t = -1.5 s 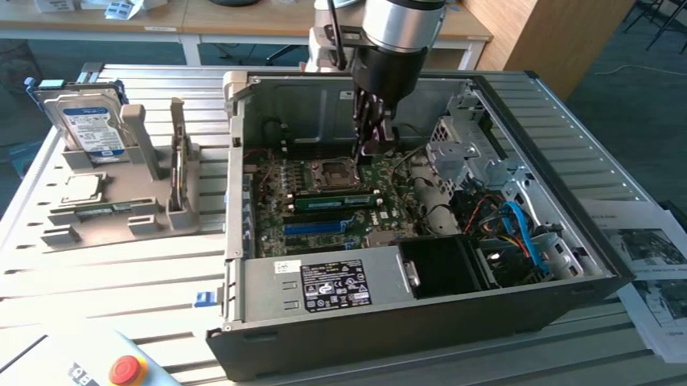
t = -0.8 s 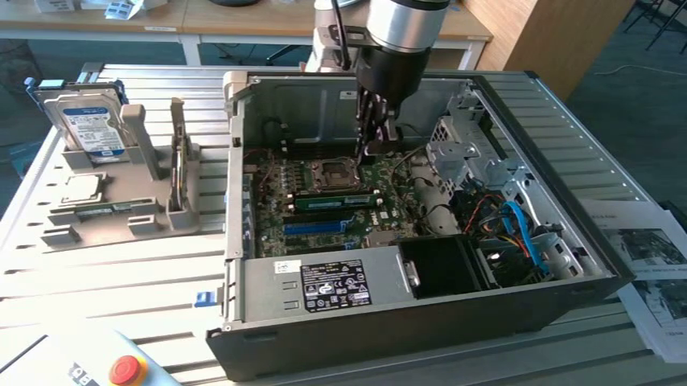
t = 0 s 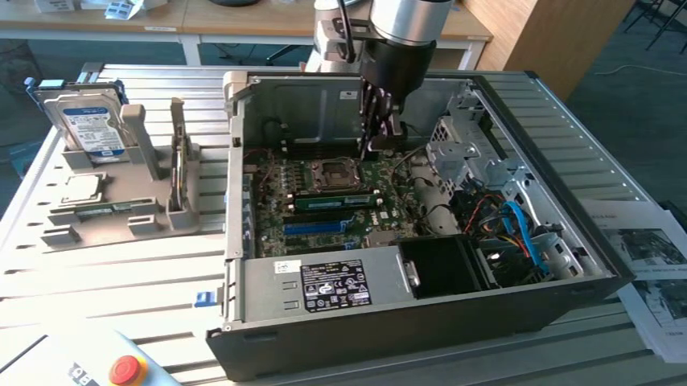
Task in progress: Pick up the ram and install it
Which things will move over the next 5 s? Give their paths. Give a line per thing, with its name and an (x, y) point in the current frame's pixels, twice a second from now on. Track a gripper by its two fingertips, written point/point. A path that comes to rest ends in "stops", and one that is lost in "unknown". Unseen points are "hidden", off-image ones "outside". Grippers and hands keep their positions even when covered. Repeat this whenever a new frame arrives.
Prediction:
gripper: (366, 152)/(368, 160) (366, 152)/(368, 160) (366, 152)/(368, 160) (367, 154)/(368, 157) (367, 156)/(367, 156) (367, 156)/(367, 156) (372, 155)/(372, 155) (380, 155)/(380, 155) (387, 155)/(387, 155) stops

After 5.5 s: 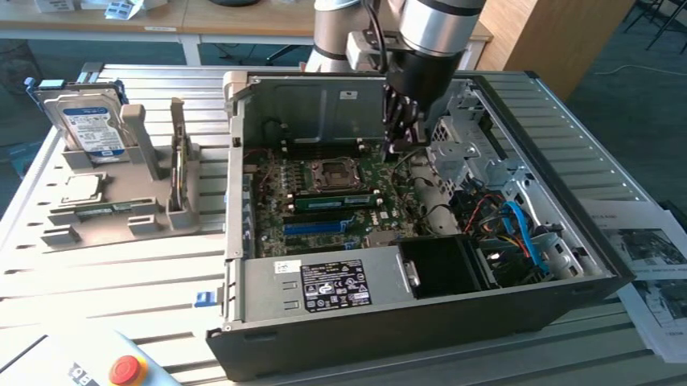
gripper: (388, 160)/(388, 160) (387, 164)/(387, 164) (386, 168)/(386, 168) (385, 172)/(385, 172) (384, 175)/(384, 176) (383, 179)/(383, 180) (382, 183)/(382, 184) (380, 187)/(380, 187) stops

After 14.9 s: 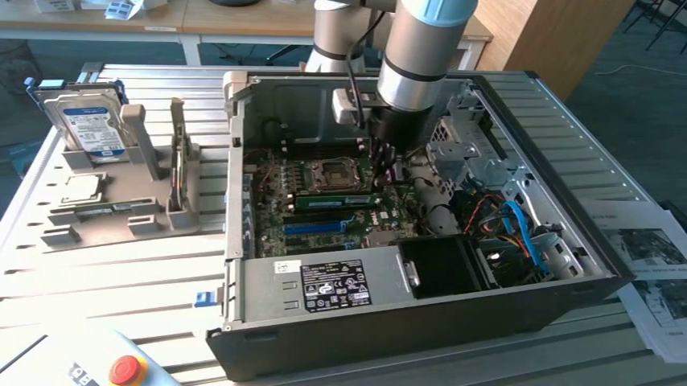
gripper: (375, 190)/(375, 191) (367, 191)/(367, 191) (359, 191)/(359, 191) (349, 192)/(349, 192) (340, 192)/(340, 192) (331, 192)/(331, 192) stops

